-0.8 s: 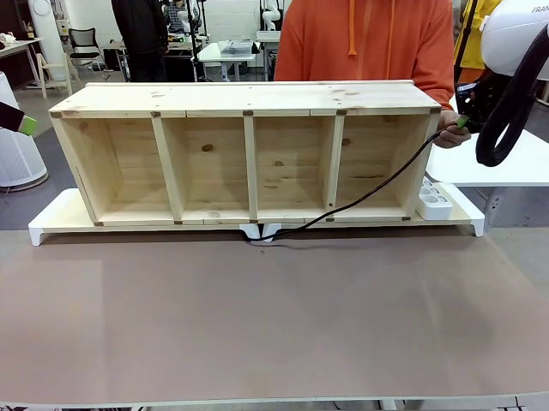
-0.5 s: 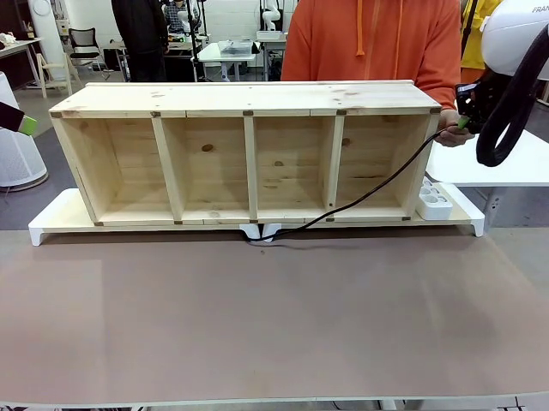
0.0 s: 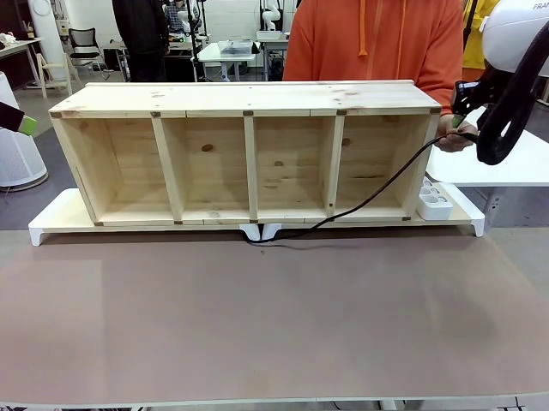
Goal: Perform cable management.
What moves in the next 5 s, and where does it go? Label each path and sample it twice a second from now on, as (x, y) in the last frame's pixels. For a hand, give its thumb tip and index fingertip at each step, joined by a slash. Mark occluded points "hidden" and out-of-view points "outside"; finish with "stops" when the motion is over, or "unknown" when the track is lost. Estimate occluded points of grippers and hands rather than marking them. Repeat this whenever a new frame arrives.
black power cable with plug: (383, 187) (383, 191) (385, 197) (387, 203) (391, 210) (406, 233) (421, 247) (416, 270) (439, 290) stops
human hand: (468, 128)/(453, 134) (457, 152)/(462, 155) (465, 154)/(473, 163) (474, 157)/(484, 170) (487, 163)/(500, 176) (526, 175)/(535, 182) (546, 144)/(547, 155) (543, 115)/(546, 124) (433, 151)/(435, 161) (425, 173)/(431, 178) (426, 175)/(435, 176)

